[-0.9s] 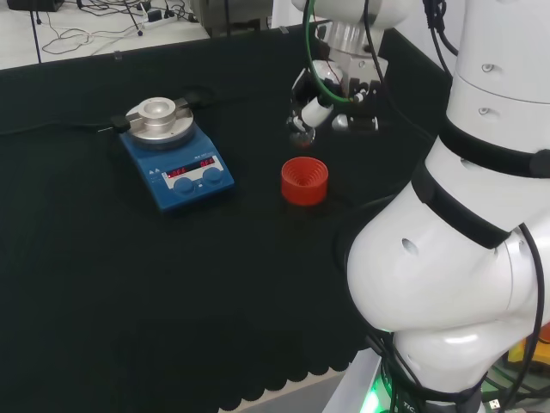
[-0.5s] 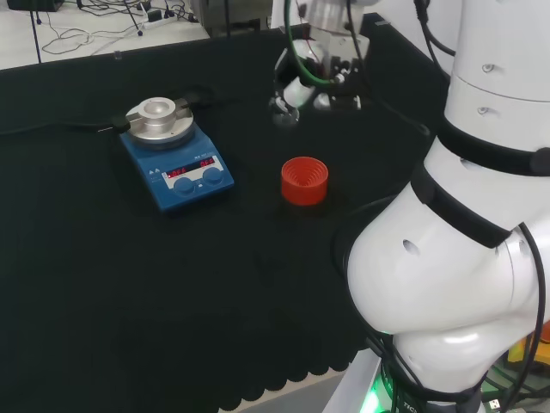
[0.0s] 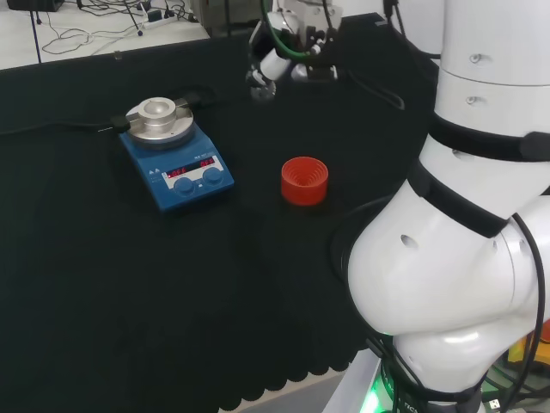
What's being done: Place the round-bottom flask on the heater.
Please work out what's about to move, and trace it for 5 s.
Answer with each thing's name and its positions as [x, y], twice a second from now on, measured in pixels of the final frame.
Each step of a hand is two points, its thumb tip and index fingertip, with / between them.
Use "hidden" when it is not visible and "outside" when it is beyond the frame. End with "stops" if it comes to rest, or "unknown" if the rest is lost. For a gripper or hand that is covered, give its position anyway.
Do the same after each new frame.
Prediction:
clear glass round-bottom flask: [263, 86] [228, 76] [207, 81] [186, 87] [172, 89] [163, 92] [159, 93] [157, 95] [156, 98] stops
five-fingered robot hand: [252, 77]/[257, 66] [217, 67]/[222, 57] [195, 72]/[200, 62] [174, 76]/[179, 67] [161, 79]/[166, 69] [150, 81]/[156, 72] [146, 82]/[152, 73] [145, 85]/[151, 74] [144, 88]/[150, 78] [141, 89]/[148, 80] [144, 93]/[150, 83]

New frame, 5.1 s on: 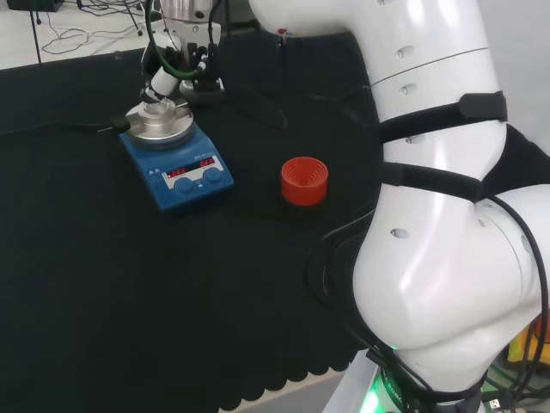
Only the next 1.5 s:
five-fingered robot hand: [144, 94]/[150, 83] [144, 90]/[151, 81] [143, 89]/[150, 78] [152, 78]/[160, 67]

